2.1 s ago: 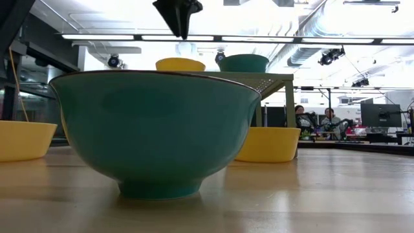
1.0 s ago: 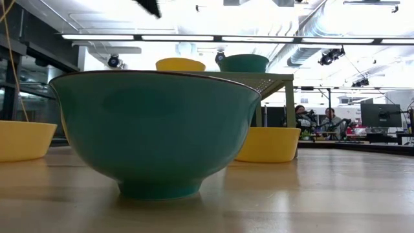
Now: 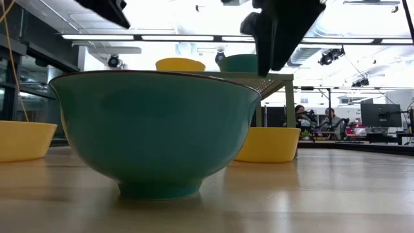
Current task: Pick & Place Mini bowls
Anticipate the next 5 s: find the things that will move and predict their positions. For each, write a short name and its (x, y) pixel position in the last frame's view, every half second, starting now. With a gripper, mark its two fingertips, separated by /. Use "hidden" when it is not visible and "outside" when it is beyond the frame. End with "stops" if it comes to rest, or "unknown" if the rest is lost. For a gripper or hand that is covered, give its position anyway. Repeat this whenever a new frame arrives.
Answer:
small yellow bowl: (265, 144) (265, 144) (265, 144) (265, 144) (280, 144) (279, 109) (251, 21) (230, 1) (211, 0) (204, 0) (195, 0)
robot's left gripper: (127, 29)/(121, 25) (125, 28)/(118, 23) (125, 27)/(118, 24) (126, 27)/(118, 23) (126, 27)/(118, 23) (125, 27)/(117, 23) (120, 17)/(108, 12) outside outside outside outside
robot's right gripper: (276, 75)/(264, 79) (294, 132)/(282, 127) (286, 149)/(273, 144) (290, 152)/(283, 149) (296, 152)/(296, 152) (299, 110)/(299, 110) outside outside outside outside outside

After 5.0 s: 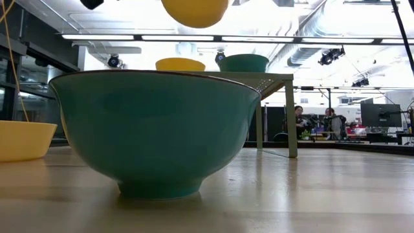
small yellow bowl: (195, 0) (194, 1) (192, 0) (181, 1) (169, 1) (161, 4) (165, 15) (164, 26) (174, 39) (178, 48) (179, 52)
robot's left gripper: outside (163, 2)/(162, 2) (164, 3)/(164, 3) (167, 8)/(167, 8) outside outside (149, 18)/(149, 18) (151, 29)/(151, 29) (158, 41)/(158, 41) (165, 45)/(165, 45) (167, 51)/(167, 51)
robot's right gripper: outside outside outside outside outside outside outside outside (296, 18)/(296, 28) (310, 46)/(313, 54) (321, 52)/(324, 59)

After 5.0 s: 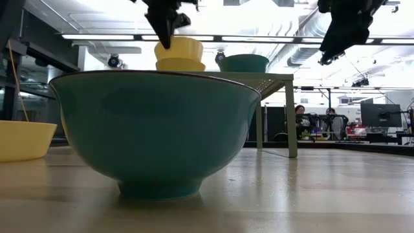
small yellow bowl: (179, 52) (180, 60) (184, 61) (184, 61) (184, 61) (184, 61) (184, 61) (184, 61) (184, 62) (184, 64) (183, 67)
robot's left gripper: (167, 51)/(167, 51) (169, 57)/(169, 57) (177, 57)/(175, 56) (187, 36)/(184, 33) (197, 28)/(197, 27) (207, 13)/(211, 13) (198, 6)/(201, 5) (196, 22)/(201, 20) (196, 44)/(200, 43) (195, 59)/(199, 58) (198, 37)/(202, 36)
robot's right gripper: (321, 52)/(324, 59) (322, 51)/(323, 59) (325, 50)/(324, 58) (326, 49)/(325, 58) (324, 44)/(323, 52) (334, 40)/(334, 48) (345, 37)/(344, 46) stops

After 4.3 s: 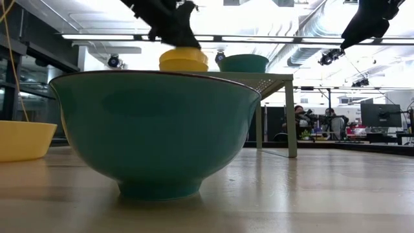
robot's left gripper: (194, 52)/(199, 52) (198, 44)/(202, 43) (193, 25)/(197, 23) (185, 4)/(186, 0) outside outside outside outside outside outside outside
robot's right gripper: (342, 40)/(342, 49) (343, 39)/(342, 49) (345, 38)/(343, 48) (351, 36)/(348, 49) (372, 25)/(365, 46) (402, 20)/(397, 46) outside outside outside outside outside

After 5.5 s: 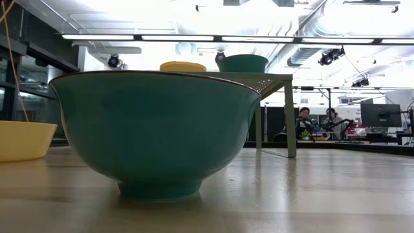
teal ceramic bowl: hidden hidden hidden hidden hidden (368, 10) (315, 6) (275, 23) (245, 41) (242, 50) (242, 56)
robot's right gripper: outside outside outside outside outside (389, 7)/(389, 7) (335, 9)/(335, 9) (272, 35)/(272, 35) (261, 47)/(261, 47) (258, 57)/(258, 57) (262, 62)/(262, 62)

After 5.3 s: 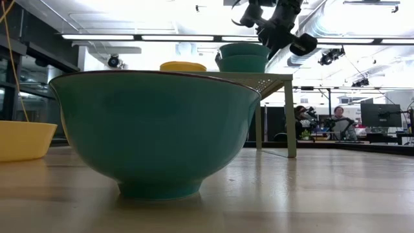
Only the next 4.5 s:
robot's right gripper: (263, 62)/(263, 62) (261, 60)/(266, 63) (262, 52)/(271, 58) (281, 33)/(281, 33) (258, 28)/(258, 28) (255, 45)/(255, 45) (256, 50)/(256, 50) (257, 51)/(257, 51) (257, 50)/(257, 50) (258, 54)/(258, 54)

